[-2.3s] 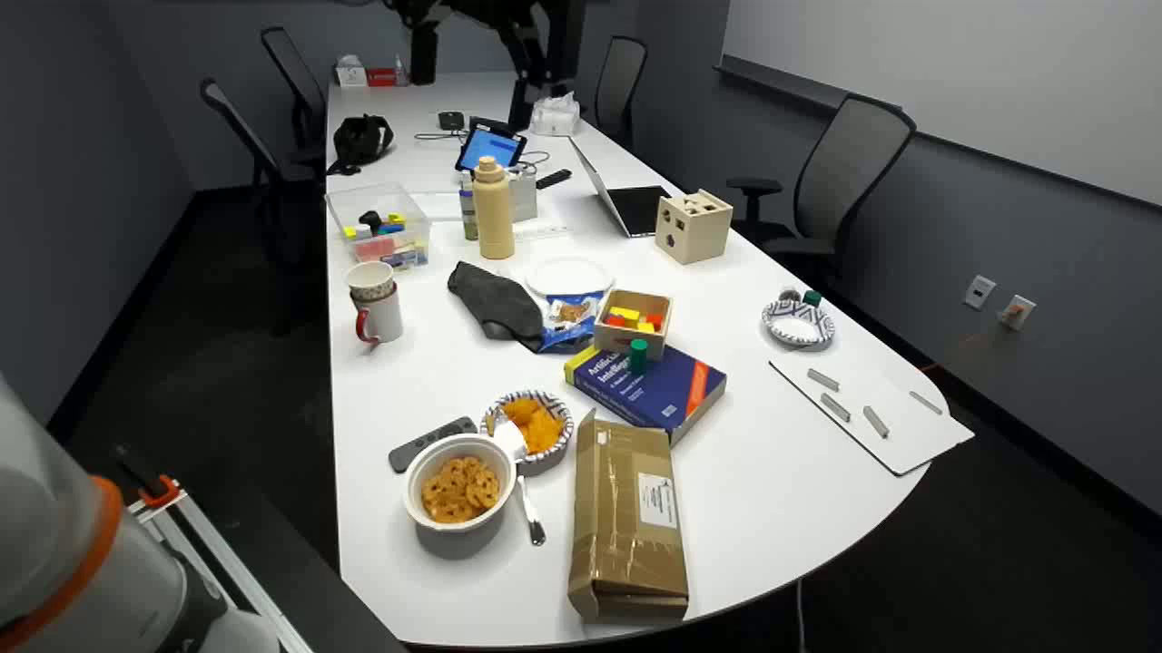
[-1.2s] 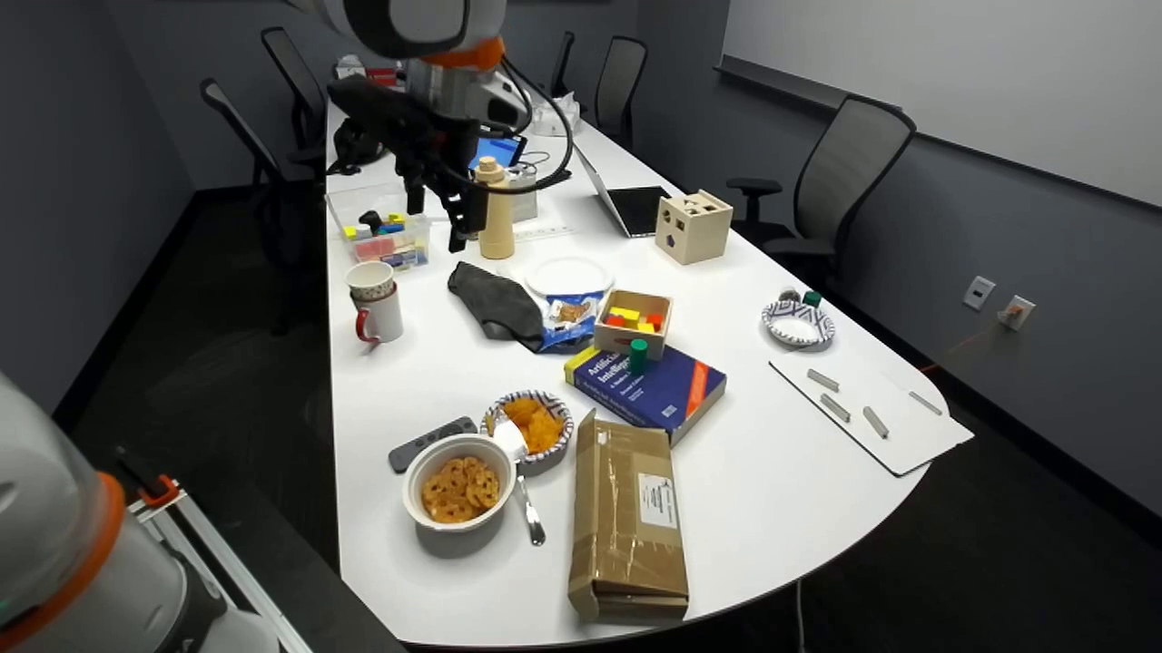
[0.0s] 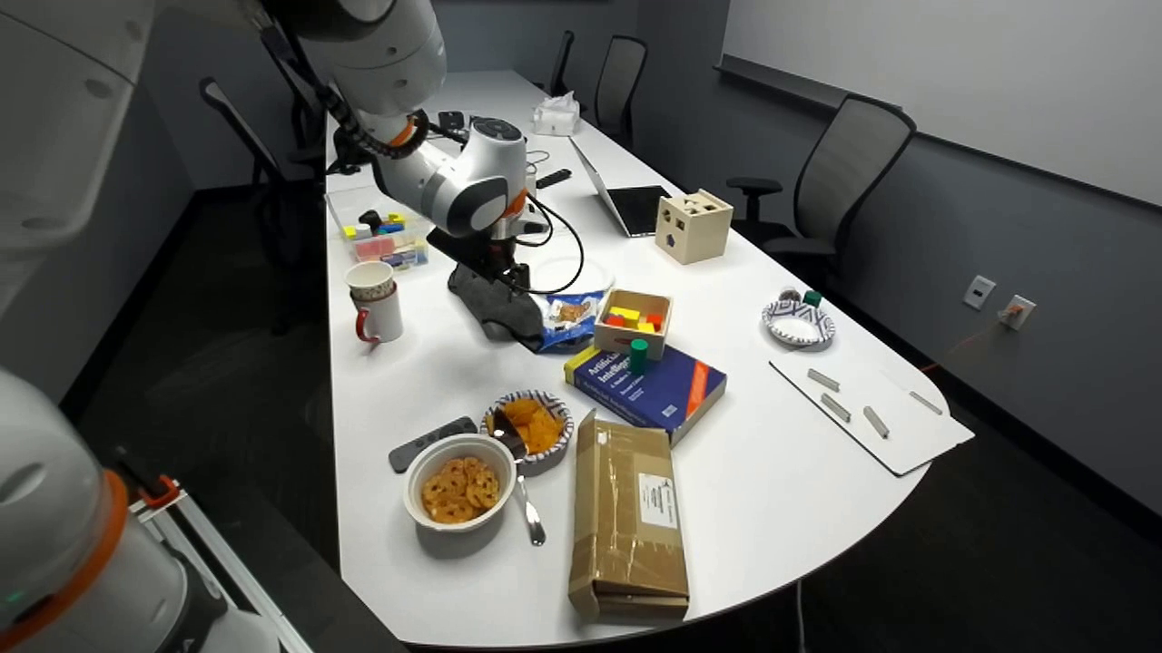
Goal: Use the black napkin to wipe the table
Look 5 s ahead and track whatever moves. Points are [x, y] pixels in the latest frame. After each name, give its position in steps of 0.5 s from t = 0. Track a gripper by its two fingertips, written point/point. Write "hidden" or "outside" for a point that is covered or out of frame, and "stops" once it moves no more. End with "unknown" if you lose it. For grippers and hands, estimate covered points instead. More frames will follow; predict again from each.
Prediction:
black napkin: [497, 303] [497, 303] [499, 305] [502, 311] [502, 302] [491, 282] [445, 300] [412, 356] [396, 425] [409, 410] [457, 388]
gripper: [511, 299]/[478, 278] [506, 305]/[471, 289] [500, 310]/[476, 300] [494, 305]/[489, 303] [496, 294]/[494, 292] [489, 253]/[486, 252] [444, 267]/[441, 266] [400, 324]/[397, 323] [401, 395]/[398, 393] [428, 393]/[426, 391] [480, 357]/[478, 354]

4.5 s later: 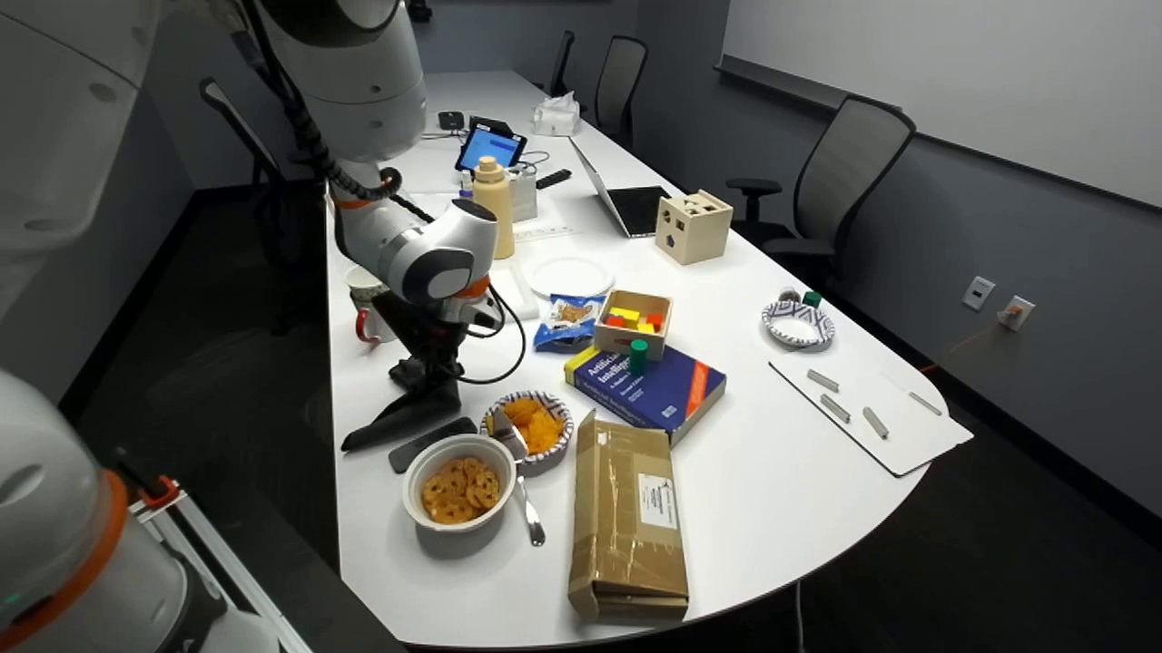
black napkin: [410, 408] [460, 387] [450, 400] [393, 396] [401, 385] [452, 378] [441, 392] [376, 398] [387, 388] [457, 376] [437, 385]
gripper: [430, 390]/[428, 387] [483, 358]/[481, 355] [457, 390]/[455, 388] [377, 382]/[375, 380] [402, 364]/[400, 362] [464, 357]/[462, 354] [455, 384]/[453, 381] [374, 384]/[372, 381] [391, 369]/[389, 366] [459, 356]/[457, 353] [479, 371]/[477, 369]

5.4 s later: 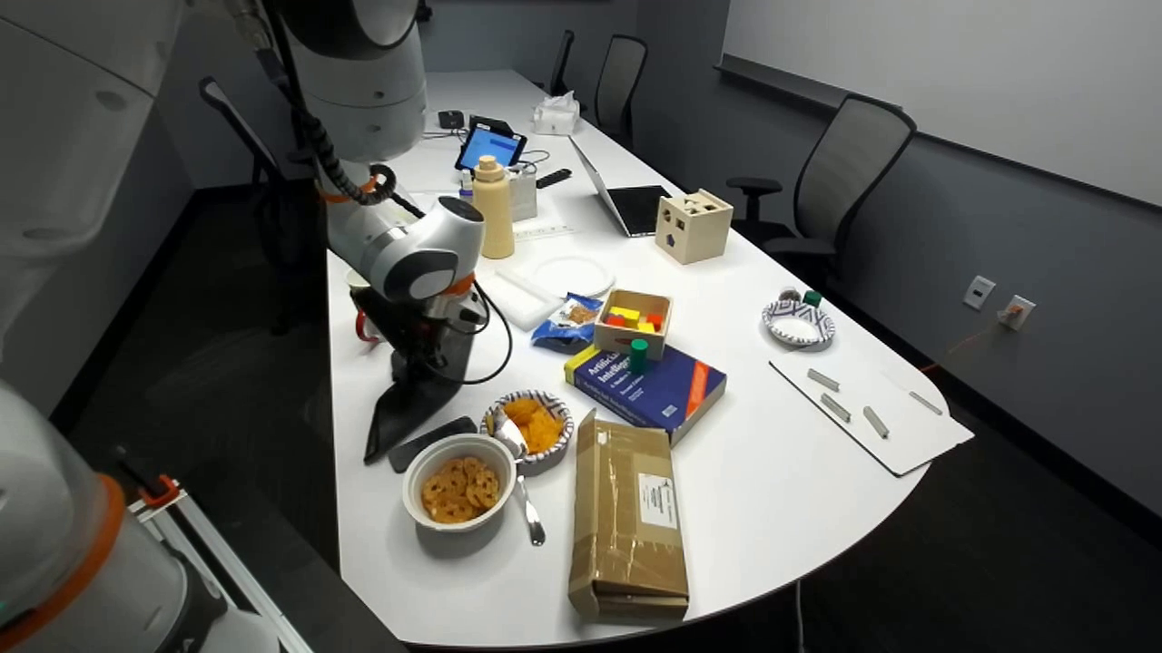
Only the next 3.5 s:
black napkin: [416, 394] [380, 380] [417, 370] [452, 372] [439, 376] [414, 355] [424, 327] [432, 305]
gripper: [412, 379]/[410, 376] [376, 358]/[373, 355] [421, 338]/[418, 336] [473, 343]/[471, 341] [433, 369]/[431, 366] [420, 316]/[418, 314] [424, 245]/[422, 243] [434, 259]/[421, 247]

